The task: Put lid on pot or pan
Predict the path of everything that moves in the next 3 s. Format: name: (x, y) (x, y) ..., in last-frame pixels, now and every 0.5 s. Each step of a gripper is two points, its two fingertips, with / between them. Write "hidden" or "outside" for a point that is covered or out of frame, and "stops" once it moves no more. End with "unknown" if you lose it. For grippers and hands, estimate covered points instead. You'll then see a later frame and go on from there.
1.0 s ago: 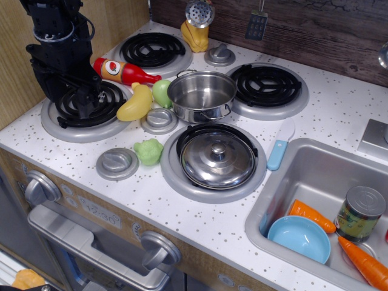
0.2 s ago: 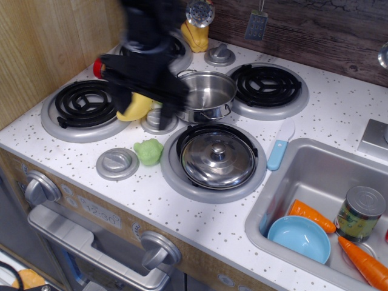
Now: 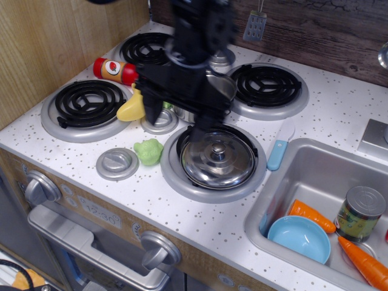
steel pot lid: (218, 160) (218, 160) (218, 160) (217, 160) (208, 169) (205, 127) (201, 85)
black robot gripper: (152, 124)/(195, 141) (179, 130)/(217, 148) (193, 138)/(232, 154) (202, 146)/(227, 156) (199, 161)/(215, 165) (197, 119)/(211, 124) (195, 76)/(207, 82)

